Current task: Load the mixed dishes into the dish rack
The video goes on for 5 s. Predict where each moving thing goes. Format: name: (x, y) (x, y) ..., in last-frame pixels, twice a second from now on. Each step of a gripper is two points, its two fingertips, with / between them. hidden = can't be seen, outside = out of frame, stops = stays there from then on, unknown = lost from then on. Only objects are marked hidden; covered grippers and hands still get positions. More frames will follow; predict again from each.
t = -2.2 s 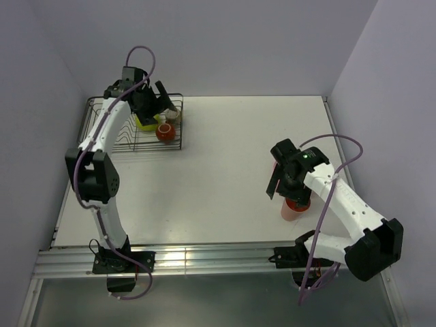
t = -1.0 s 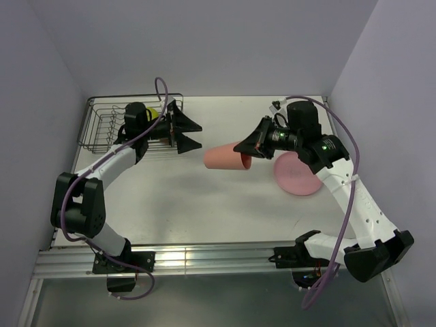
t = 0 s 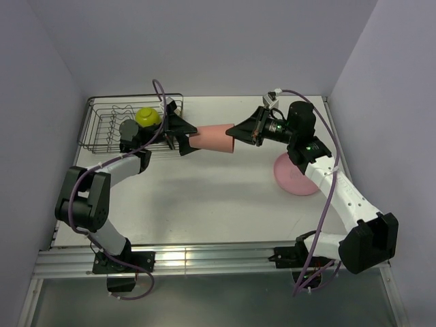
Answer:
pink cup: (212, 138) (212, 138) (215, 136) (172, 109) (142, 110) (137, 131) (140, 133) stops
pink plate: (298, 173) (298, 173) (298, 173) (298, 173) (298, 173) (298, 173) (298, 173) (298, 173) (298, 173) (299, 176) (288, 168)
robot's left gripper: (203, 146)/(197, 130) (203, 146)/(197, 130) (204, 141)/(203, 129) (159, 107)/(163, 96) (127, 117)/(139, 108) (125, 134)/(138, 126) (127, 138)/(146, 127) (132, 133)/(151, 123) (132, 137)/(150, 126) (121, 128)/(140, 114) (133, 133)/(148, 116)
robot's right gripper: (227, 132)/(227, 132) (227, 132)/(227, 132) (228, 132)/(229, 133) (242, 124)/(256, 135) (250, 139)/(267, 149) (255, 146)/(275, 156) (266, 164)/(289, 172) (268, 170)/(290, 176) (267, 171)/(289, 176) (274, 177)/(282, 177) (269, 171)/(269, 171)

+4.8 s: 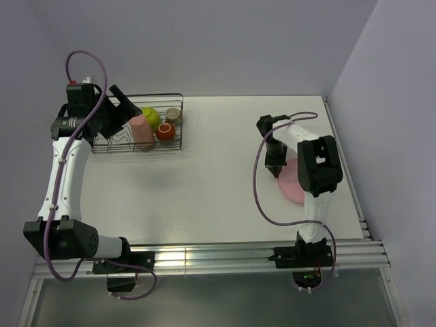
pink plate: (301, 181) (266, 147) (234, 113) (210, 89) (197, 81) (189, 80) (174, 80) (121, 83) (75, 96) (96, 114) (108, 120)
robot's left gripper: (122, 127)/(140, 111) (144, 134)/(155, 114) (169, 127)/(166, 101) (177, 117)/(167, 88) (179, 110)/(168, 81) (179, 103)/(165, 74) (164, 72)/(161, 68) (83, 66)/(80, 61) (59, 92)/(57, 88) (87, 105)/(86, 100) (99, 111)/(98, 107)
robot's right gripper: (277, 177)/(277, 177) (250, 140)/(250, 140) (231, 98)/(231, 98) (208, 83)/(208, 83) (205, 77)/(205, 77) (200, 76)/(200, 76) (204, 83)/(202, 84) (225, 97)/(230, 106) (250, 149)/(267, 150) (253, 155)/(271, 157) (260, 158)/(279, 161)

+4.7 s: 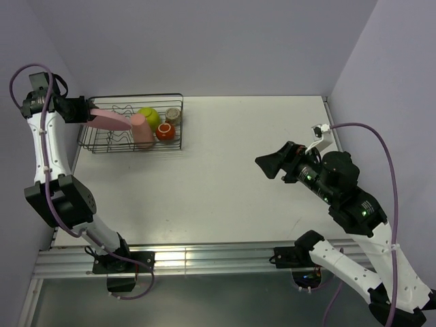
pink plate: (106, 120) (110, 120) (107, 123) (113, 125) (115, 133) stops
robot's left gripper: (97, 113)/(96, 109) (102, 113)/(102, 109) (102, 117)/(101, 113) (107, 118)/(107, 114) (110, 129)/(110, 122) (113, 142)/(112, 120) (103, 138)/(99, 113) (145, 139)/(143, 113) (181, 154)/(176, 142) (162, 180)/(160, 180) (147, 186)/(154, 177)
robot's right gripper: (256, 157)/(275, 160) (260, 158)/(279, 161) (256, 158)/(276, 160) (253, 158)/(274, 160) (251, 159)/(272, 159) (249, 159)/(270, 159) (242, 157)/(263, 157) (238, 169)/(256, 169) (228, 191)/(232, 191) (240, 186)/(245, 182) (253, 178)/(266, 178)

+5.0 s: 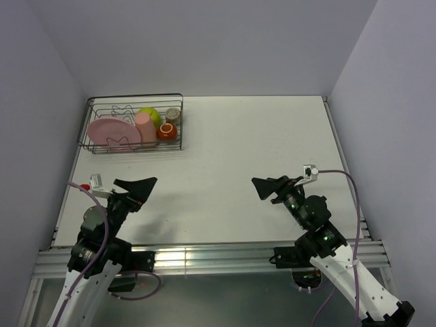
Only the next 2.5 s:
robot's left gripper: (146, 186)/(154, 177) (145, 181)/(154, 173) (145, 168)/(147, 165) stops
robot's right gripper: (253, 178)/(267, 178) (257, 176)/(269, 175) (262, 170)/(272, 167) (262, 171)/(271, 170) (258, 172)/(267, 172) unknown

